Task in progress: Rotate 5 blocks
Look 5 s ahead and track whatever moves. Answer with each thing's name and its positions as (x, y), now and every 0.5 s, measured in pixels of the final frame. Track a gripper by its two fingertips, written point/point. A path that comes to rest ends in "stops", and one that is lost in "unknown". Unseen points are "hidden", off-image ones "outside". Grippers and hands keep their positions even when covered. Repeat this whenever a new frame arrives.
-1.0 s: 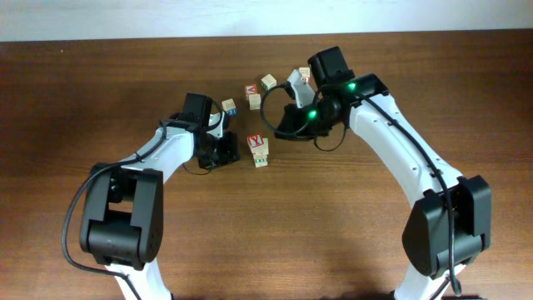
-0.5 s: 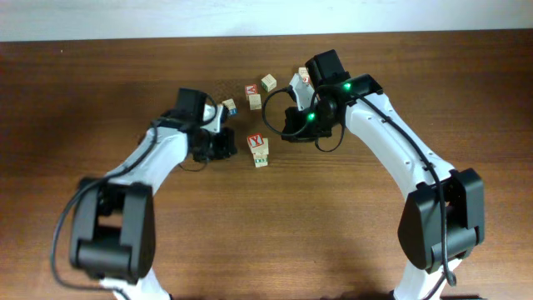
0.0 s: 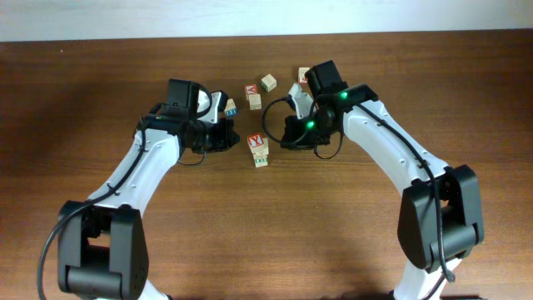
robot's left gripper: (238, 138)/(238, 138) (243, 139)/(243, 139) (247, 140)/(247, 140) (248, 140)/(248, 140) (247, 140)/(247, 140) (224, 135)/(224, 135) (147, 98)/(193, 93) stops
robot's right gripper: (282, 145)/(282, 145) (277, 148)/(277, 148) (275, 149)/(276, 149) (268, 149)/(268, 149) (266, 148)/(267, 148) (293, 132)/(293, 132) (339, 97)/(350, 96) (371, 146)/(423, 137) (400, 110)/(461, 101) (396, 163)/(449, 156) (373, 186)/(416, 178)

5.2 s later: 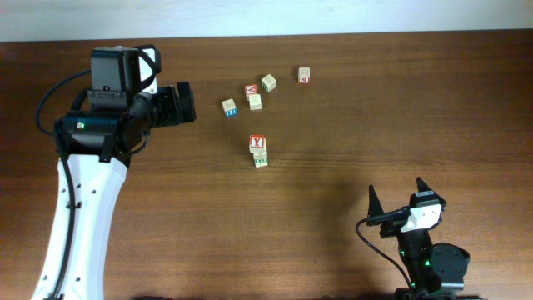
robot's left gripper: (146, 102)/(192, 96) (146, 102)/(192, 96) (142, 104)/(189, 98) (114, 128)/(166, 127) (123, 181)/(171, 178) (127, 191)/(174, 188) stops

